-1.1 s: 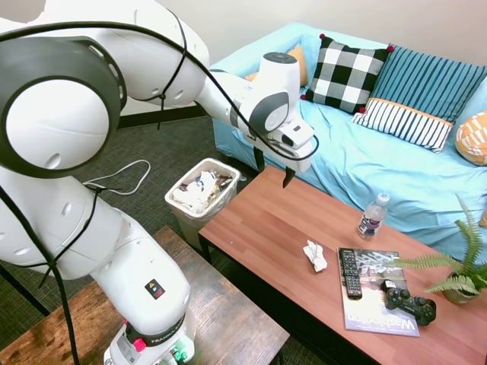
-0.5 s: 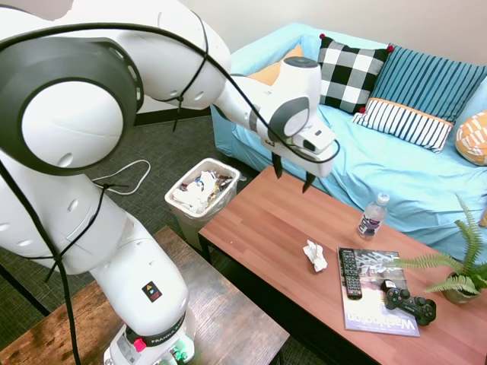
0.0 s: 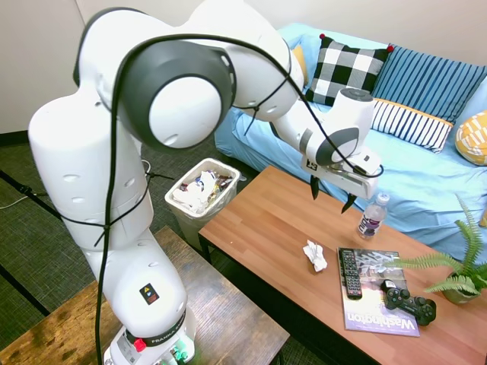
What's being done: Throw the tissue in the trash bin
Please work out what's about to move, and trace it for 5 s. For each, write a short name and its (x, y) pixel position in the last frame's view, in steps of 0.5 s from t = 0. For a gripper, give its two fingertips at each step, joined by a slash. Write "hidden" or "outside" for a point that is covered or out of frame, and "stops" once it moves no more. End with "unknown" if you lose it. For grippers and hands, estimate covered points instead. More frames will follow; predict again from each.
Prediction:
crumpled white tissue: (315, 255) (315, 255) (315, 255) (315, 256) (316, 257) (316, 259) (315, 261) (313, 255) (292, 216) (246, 172) (214, 163)
robot gripper: (314, 199)/(342, 212) (310, 215)/(338, 227) (307, 230)/(333, 243) (304, 244)/(329, 255) (306, 248)/(327, 258) (308, 253)/(325, 260) (310, 257)/(321, 261) (312, 247)/(317, 250) (291, 209)/(297, 212) (244, 166)/(250, 169) (213, 158)/(219, 162)

